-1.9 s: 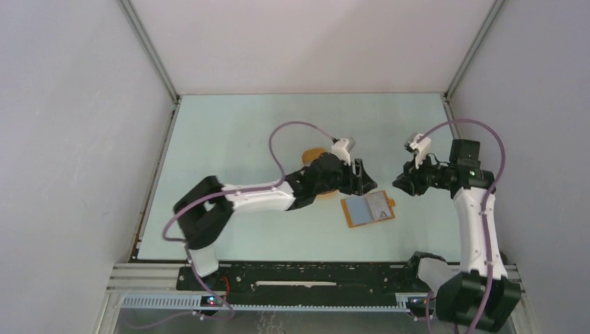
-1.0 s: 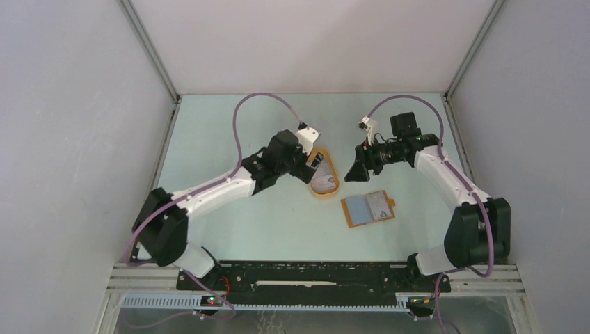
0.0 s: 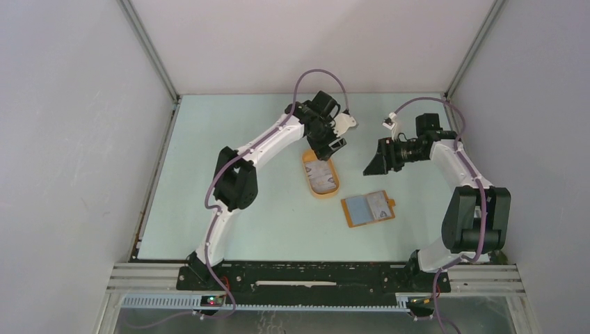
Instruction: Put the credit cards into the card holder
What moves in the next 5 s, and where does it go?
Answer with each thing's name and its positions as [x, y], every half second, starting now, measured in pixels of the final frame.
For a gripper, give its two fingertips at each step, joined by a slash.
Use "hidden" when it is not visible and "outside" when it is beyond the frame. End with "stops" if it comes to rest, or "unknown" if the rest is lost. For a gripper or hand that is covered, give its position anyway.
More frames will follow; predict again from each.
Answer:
robot's left gripper: [320, 145]/[327, 159] [316, 155]/[323, 169] [314, 157]/[321, 171] [314, 160]/[320, 172] [315, 164]/[319, 171] [318, 167]/[321, 173] [321, 169]/[323, 174] [324, 172]/[325, 176] [325, 174]/[326, 178] [319, 162]/[324, 172] [315, 164]/[322, 176]

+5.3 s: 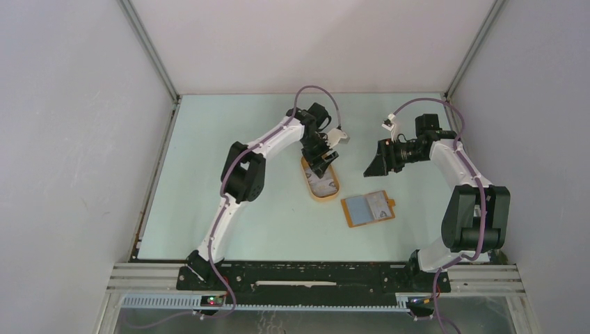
robot's left gripper: [315, 165]/[322, 177] [318, 171]/[322, 181] [317, 172]/[322, 181] [317, 174]/[321, 183] [321, 178]/[323, 185] [319, 173]/[323, 182] [317, 170]/[322, 179] [317, 175]/[323, 184] [317, 178]/[323, 187] [319, 180]/[323, 188] [321, 182]/[324, 188]
robot's right gripper: [364, 174]/[372, 171] [364, 174]/[372, 171] [364, 174]/[372, 171] [364, 174]/[372, 171] [364, 174]/[372, 171] [345, 196]/[349, 185] [334, 216]/[332, 201] [333, 210]/[331, 197] [333, 207]/[332, 198] stops

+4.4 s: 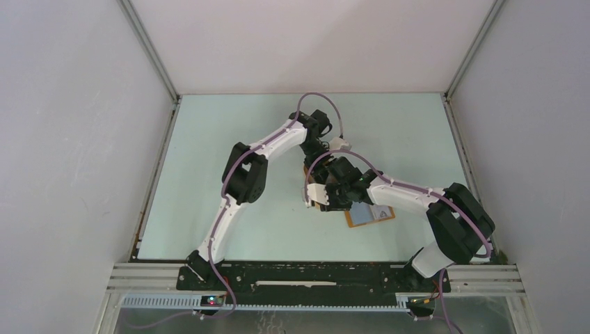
robot's left gripper: [319, 180]/[323, 188] [321, 182]/[324, 188] [323, 180]/[325, 185] [325, 182]/[326, 186] [325, 193]/[327, 196] [323, 183]/[329, 191] [321, 179]/[327, 188] [320, 188]/[325, 195] [323, 193]/[326, 198] [322, 190]/[327, 197] [325, 194]/[328, 201]

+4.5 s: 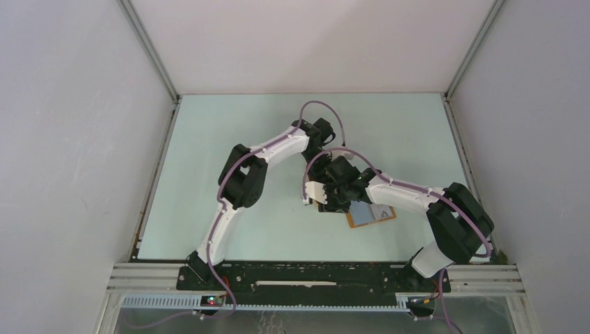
orange oval tray: [325, 186] [326, 190] [327, 193] [328, 194] [328, 195] [328, 195] [328, 195] [328, 195] [329, 196] [329, 198] [330, 202]
robot's left gripper: [322, 190]/[327, 197] [325, 194]/[328, 201] [326, 198]/[329, 203] [327, 198]/[329, 202] [327, 199]/[329, 203] [327, 200]/[329, 204] [330, 201]/[330, 202] [330, 201]/[331, 202] [329, 200]/[330, 201] [329, 202]/[329, 202] [329, 207]/[329, 207]
robot's right gripper: [332, 210]/[331, 200] [333, 212]/[332, 201] [334, 213]/[333, 203] [335, 214]/[333, 204] [336, 215]/[335, 205] [336, 216]/[335, 206] [336, 216]/[335, 207] [336, 216]/[335, 207] [336, 216]/[335, 207] [337, 218]/[336, 207] [337, 202]/[337, 188]

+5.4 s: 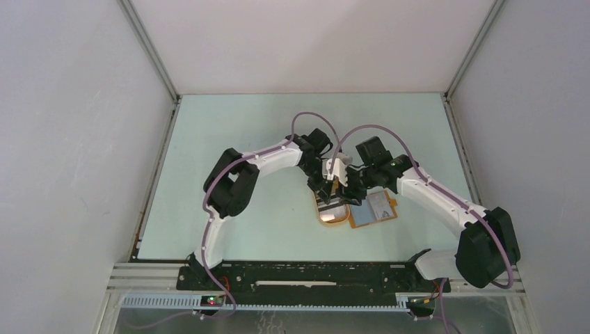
orange oval tray: [330, 202] [330, 202] [330, 202] [330, 202] [329, 202] [329, 203] [329, 204] [330, 208] [331, 213] stops
silver credit card: [332, 210] [332, 210] [332, 210] [331, 210] [331, 210] [331, 211] [331, 212] [333, 217] [335, 224] [336, 227] [336, 228]
robot's left gripper: [329, 203]/[329, 203] [327, 197]/[327, 197] [326, 186]/[333, 194] [328, 187]/[336, 196] [327, 186]/[336, 195] [325, 186]/[335, 196] [326, 192]/[333, 199] [329, 195]/[333, 199] [330, 203]/[333, 205] [332, 204]/[334, 206] [333, 206]/[335, 209]
robot's right gripper: [340, 202]/[340, 189] [340, 199]/[341, 187] [339, 203]/[339, 192] [337, 221]/[335, 210] [340, 224]/[336, 213] [339, 225]/[335, 214] [339, 225]/[335, 214] [339, 226]/[335, 215] [340, 223]/[336, 212] [341, 217]/[339, 208] [341, 215]/[340, 210]

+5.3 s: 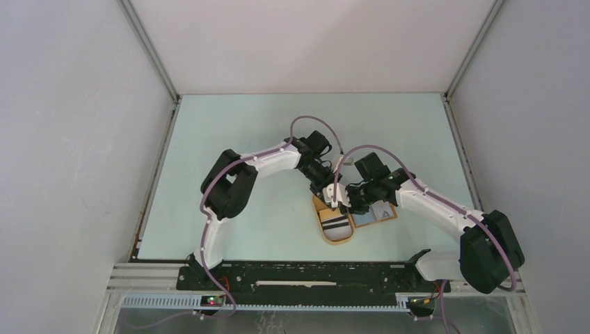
robot's left gripper: [333, 208]/[335, 210] [334, 210]/[336, 212] [335, 211]/[337, 213] [335, 211]/[336, 213] [335, 211]/[337, 214] [332, 208]/[336, 213] [321, 194]/[328, 204] [314, 187]/[322, 198] [310, 190]/[319, 201] [309, 191]/[317, 201] [301, 189]/[311, 199]
robot's right gripper: [342, 214]/[341, 208] [343, 215]/[340, 205] [342, 217]/[339, 207] [342, 220]/[340, 209] [341, 217]/[340, 214] [341, 218]/[341, 218] [341, 213]/[341, 213] [340, 214]/[340, 214] [339, 218]/[338, 213] [334, 218]/[333, 212] [332, 221]/[332, 217]

